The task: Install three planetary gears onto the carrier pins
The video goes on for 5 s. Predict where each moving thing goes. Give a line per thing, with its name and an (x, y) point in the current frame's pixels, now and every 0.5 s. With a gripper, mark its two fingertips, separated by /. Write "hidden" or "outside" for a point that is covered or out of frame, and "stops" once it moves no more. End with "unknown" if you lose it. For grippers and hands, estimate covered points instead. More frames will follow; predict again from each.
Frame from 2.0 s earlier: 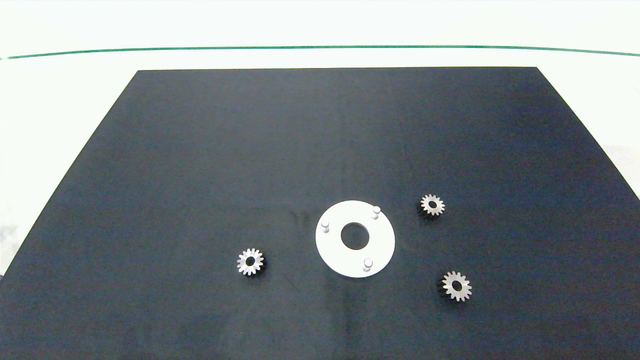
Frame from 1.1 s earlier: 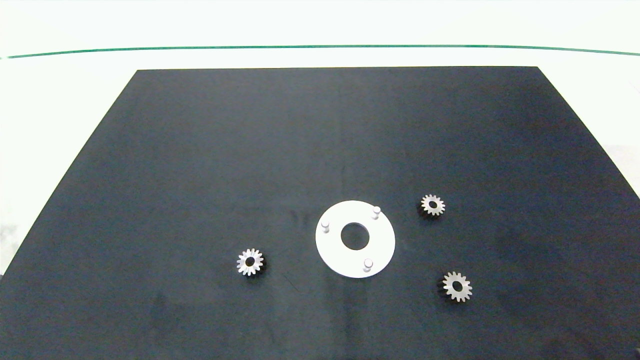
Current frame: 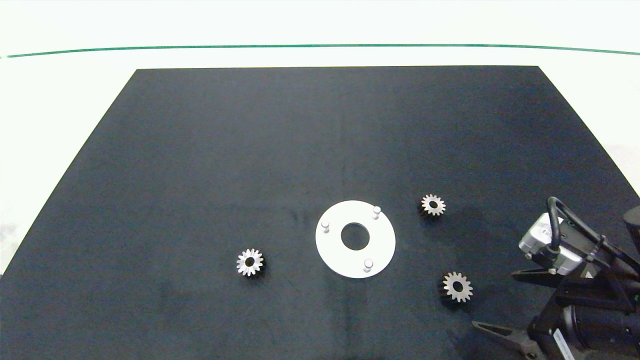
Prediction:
robot's right gripper: (477, 320)/(517, 272) (446, 309)/(484, 267) (439, 304)/(473, 267) (439, 298)/(467, 269) (441, 294)/(463, 271) (443, 291)/(460, 274) (445, 289)/(456, 279) (449, 288)/(454, 283) (455, 263)/(460, 257) (432, 274)/(471, 230) (442, 291)/(480, 246)

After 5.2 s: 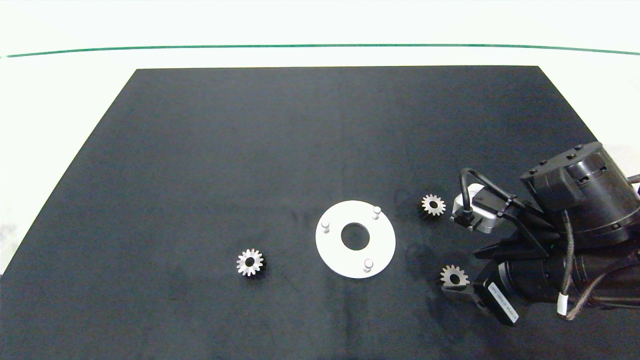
robot's right gripper: (442, 291)/(481, 247) (438, 293)/(474, 255) (441, 296)/(471, 264) (439, 289)/(462, 264) (440, 286)/(458, 268) (442, 281)/(453, 269) (445, 279)/(451, 273) (447, 277)/(451, 273) (451, 266)/(455, 262) (439, 282)/(478, 241) (434, 290)/(472, 248)

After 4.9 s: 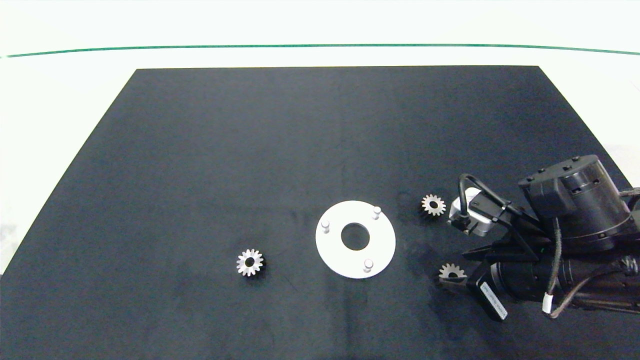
small metal gear: (451, 279) (451, 279) (451, 279) (451, 279) (451, 279) (451, 278) (451, 278) (450, 278) (450, 274) (448, 262) (437, 253)
robot's right gripper: (436, 287)/(474, 245) (434, 299)/(471, 257) (434, 300)/(467, 264) (434, 291)/(461, 263) (438, 287)/(459, 265) (442, 284)/(457, 269) (444, 281)/(453, 271) (446, 278)/(450, 274) (447, 275)/(448, 274) (450, 261)/(451, 260) (437, 247)/(438, 246)

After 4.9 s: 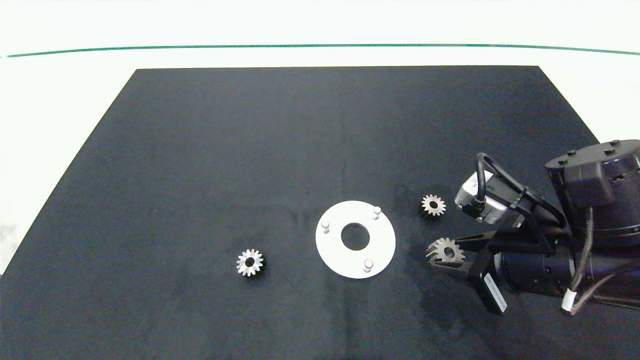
small metal gear: (445, 254) (414, 250) (392, 247) (381, 255) (375, 262) (373, 263) (370, 261) stops
robot's right gripper: (443, 251)/(444, 250) (412, 248)/(413, 247) (391, 246)/(392, 244) (379, 253)/(381, 252) (374, 259)/(375, 257) (373, 259)/(374, 258) (369, 258)/(370, 256) (366, 258)/(368, 256) (350, 286)/(385, 235) (351, 284)/(386, 234) (428, 227)/(470, 192)

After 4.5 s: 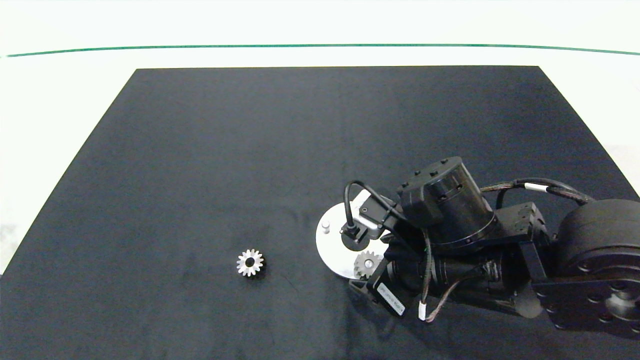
robot's right gripper: (352, 282)/(388, 232) (434, 223)/(477, 190) (441, 213)/(481, 188) (426, 213)/(461, 191) (419, 208)/(447, 190) (421, 212)/(443, 197) (422, 211)/(439, 199) (424, 208)/(435, 201) (426, 207)/(432, 203) (428, 206)/(432, 203) (429, 189)/(433, 186)

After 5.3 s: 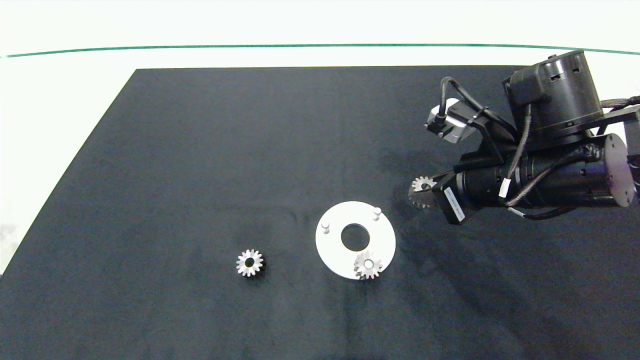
small metal gear: (423, 192) (401, 201) (394, 203) (388, 205) (383, 206) (377, 206) (378, 209) stops
robot's left gripper: outside outside outside outside outside outside outside outside outside outside/(9, 345) (17, 283)/(91, 326)
robot's right gripper: (420, 187)/(424, 184) (399, 196)/(404, 193) (384, 199)/(389, 196) (381, 202)/(385, 199) (381, 202)/(385, 198) (376, 201)/(380, 197) (376, 205)/(380, 201) (360, 222)/(396, 189) (361, 221)/(397, 188) (450, 211)/(496, 168) outside

